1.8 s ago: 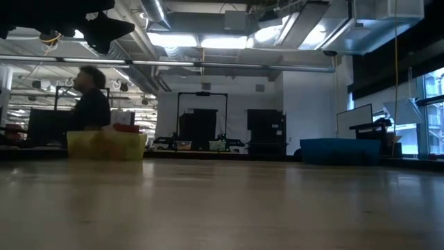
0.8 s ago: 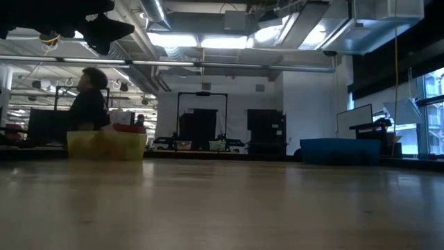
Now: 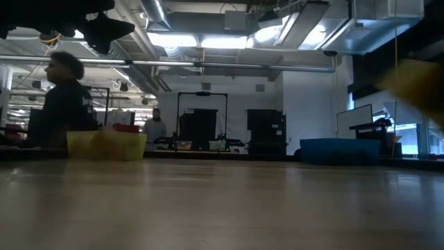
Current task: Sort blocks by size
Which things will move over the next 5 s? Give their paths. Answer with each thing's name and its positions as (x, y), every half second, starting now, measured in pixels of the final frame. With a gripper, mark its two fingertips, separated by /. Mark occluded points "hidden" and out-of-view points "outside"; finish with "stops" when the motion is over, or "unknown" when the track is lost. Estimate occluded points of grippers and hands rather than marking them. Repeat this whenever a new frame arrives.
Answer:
yellow arch block: (423, 92) (248, 110) (176, 92) (151, 85) (139, 94) (130, 108) (126, 115) (126, 118) (125, 117) stops
robot's left gripper: (133, 27)/(115, 8) (133, 27)/(115, 8) (132, 2)/outside outside outside outside outside outside stops
robot's right gripper: outside (249, 114)/(250, 113) (174, 95)/(175, 95) (148, 82)/(150, 83) (125, 78)/(127, 79) (124, 95)/(126, 96) (123, 112)/(125, 113) (122, 106)/(124, 107) (124, 114)/(126, 114) (123, 120)/(126, 120) (120, 115)/(130, 116)

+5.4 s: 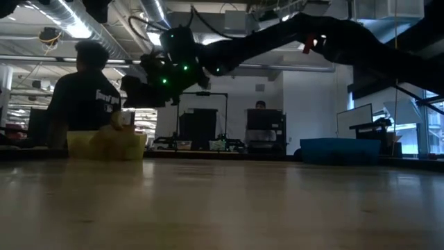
yellow arch block: (123, 121) (117, 130) stops
blue block: hidden hidden hidden hidden hidden hidden hidden hidden hidden (388, 148) (293, 127)
robot's left gripper: outside outside (128, 21)/(110, 0) (132, 62)/(116, 45) (144, 54)/(129, 39) (151, 44)/(139, 30) (152, 40)/(140, 26) (152, 40)/(140, 26) (152, 40)/(140, 26) (153, 35)/(141, 20) (157, 27)/(149, 10)
robot's right gripper: (127, 106)/(137, 107) (153, 100)/(160, 100) (211, 89)/(213, 91) (267, 98)/(266, 96) (398, 94)/(392, 91) outside outside outside outside outside (274, 116)/(275, 115)

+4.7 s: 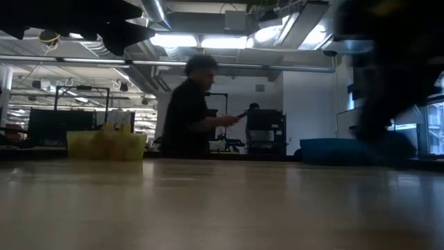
blue block: (388, 148) (247, 116) (180, 99) (138, 97) (130, 109) (121, 121) (123, 124) stops
robot's left gripper: (154, 32)/(142, 15) (161, 22)/(155, 7) outside outside outside outside outside outside outside (139, 6)/(138, 6) (144, 14)/(144, 13)
robot's right gripper: (374, 139)/(371, 137) (240, 107)/(242, 106) (187, 92)/(189, 92) (147, 90)/(149, 90) (132, 105)/(135, 105) (132, 112)/(135, 113) (129, 105)/(138, 108) (162, 74)/(167, 75) (213, 47)/(213, 47) (289, 54)/(289, 54) (336, 56)/(335, 57)

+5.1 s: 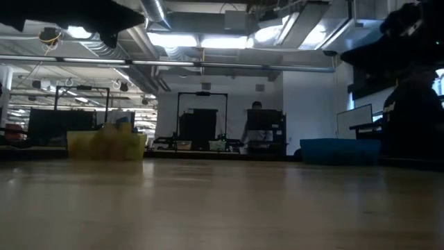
robot's left gripper: (144, 18)/(144, 17) (133, 52)/(133, 51) (117, 66)/(117, 65) (113, 57)/(113, 57) stops
robot's right gripper: (340, 56)/(340, 57) (348, 66)/(347, 66) stops

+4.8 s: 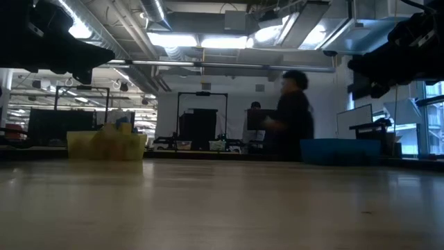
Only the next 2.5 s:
robot's right gripper: (349, 67)/(348, 67) (349, 67)/(348, 67) (349, 67)/(348, 67) (348, 72)/(348, 73) (358, 70)/(357, 70) (358, 70)/(357, 71)

